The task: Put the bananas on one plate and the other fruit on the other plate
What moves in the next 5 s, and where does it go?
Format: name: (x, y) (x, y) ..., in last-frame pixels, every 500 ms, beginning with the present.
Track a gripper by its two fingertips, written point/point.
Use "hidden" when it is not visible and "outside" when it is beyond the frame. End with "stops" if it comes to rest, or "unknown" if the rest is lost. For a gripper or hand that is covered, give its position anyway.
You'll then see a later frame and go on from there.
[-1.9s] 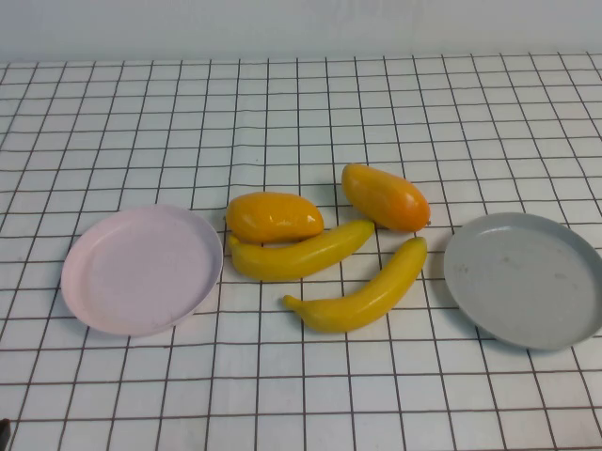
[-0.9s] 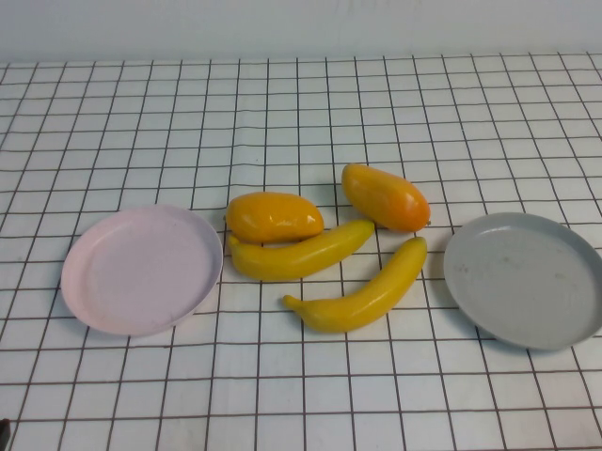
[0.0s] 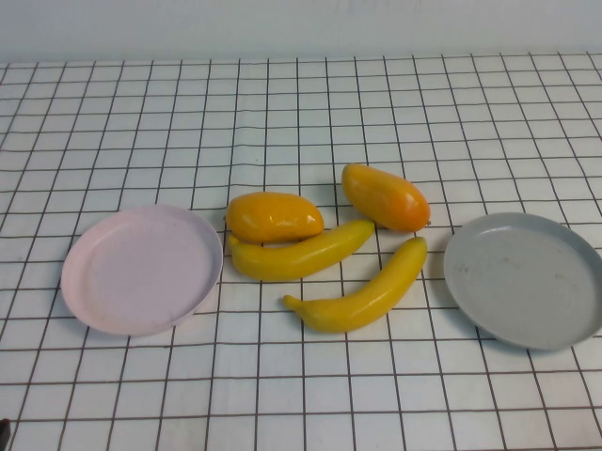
orange-yellow mango: (274, 217) (274, 217) (274, 217) (274, 217) (274, 217) (274, 217) (275, 217) (277, 217) (252, 223) (189, 239) (126, 254)
robot's left gripper: outside outside outside outside (43, 266)/(72, 281) (221, 164)/(246, 230) (278, 159)/(286, 218) (270, 197)/(281, 249) (259, 172)/(272, 214) (106, 226)/(151, 246) (88, 258)/(135, 274)

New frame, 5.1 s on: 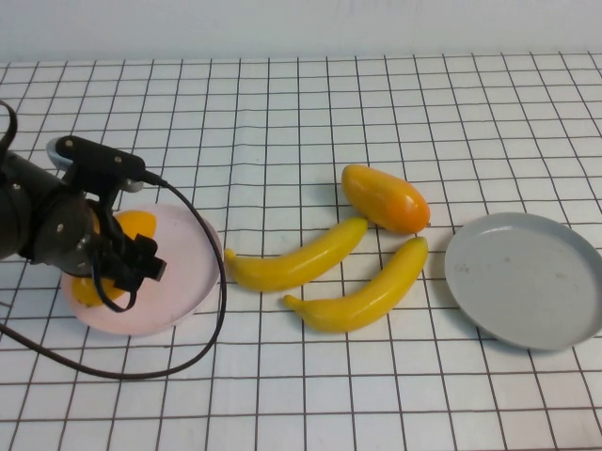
orange-yellow mango: (114, 257) (132, 257) (147, 257) (147, 257) (147, 257) (147, 257) (141, 258) (127, 261) (118, 258) stops
red-tinged mango: (386, 199) (386, 199) (386, 198) (387, 193) (392, 182) (399, 167) (355, 178) (235, 228) (183, 259) (180, 267) (181, 268)
robot's left gripper: (89, 252)/(136, 269) (152, 145)/(200, 190) (353, 161)/(356, 218) (392, 171)/(390, 225) (381, 152)/(387, 204) (379, 164)/(389, 199) (343, 97)/(360, 134) (161, 221)/(191, 241) (145, 245)/(186, 266) (145, 131)/(198, 166) (48, 246)/(51, 247)

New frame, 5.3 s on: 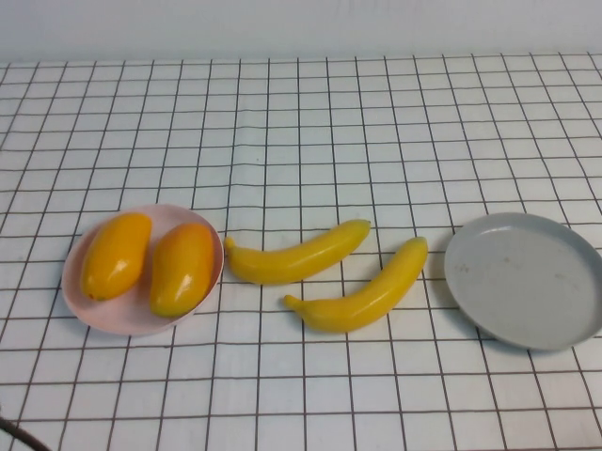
robot's right gripper: outside outside outside outside outside outside outside outside (532, 253)/(532, 253) (391, 303)/(390, 263) (365, 334)/(359, 296)

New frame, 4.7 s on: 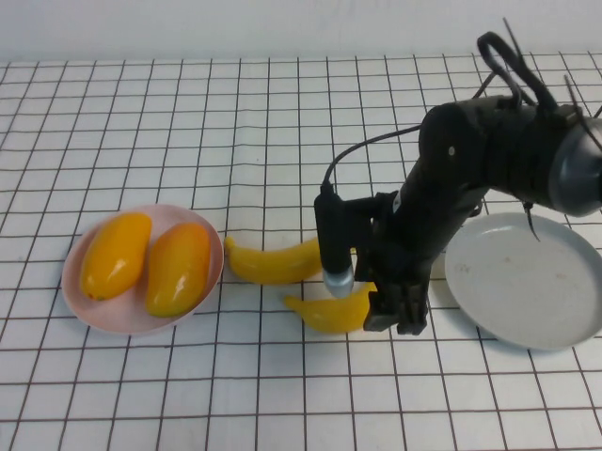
yellow banana: (297, 257) (296, 254) (296, 252) (296, 252) (296, 252) (296, 252) (296, 252) (319, 220) (347, 180) (375, 140) (508, 274)
yellow banana: (364, 296) (379, 298) (468, 227) (594, 256) (587, 281) stops
grey plate: (527, 280) (543, 287) (551, 289) stops
robot's right gripper: (371, 323)/(365, 283) (360, 323)/(357, 296) (371, 219)/(385, 194) (559, 247)/(588, 237) (543, 278)/(583, 266) (509, 190)/(538, 177) (370, 218)/(378, 189) (303, 251)/(309, 218) (310, 277)/(311, 254) (370, 163)/(387, 147) (500, 297)/(526, 287)

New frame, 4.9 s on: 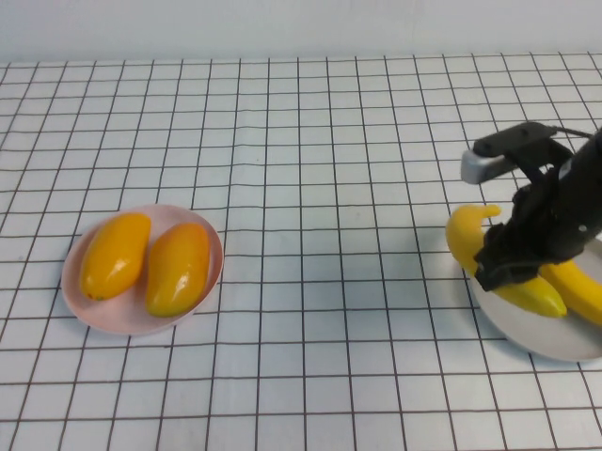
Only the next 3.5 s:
yellow banana: (498, 269) (548, 294) (546, 296) stops
yellow banana: (580, 281) (593, 288) stops
robot's right gripper: (483, 279)/(507, 268) (529, 311)/(559, 303) (530, 307)/(565, 298) outside outside outside outside outside

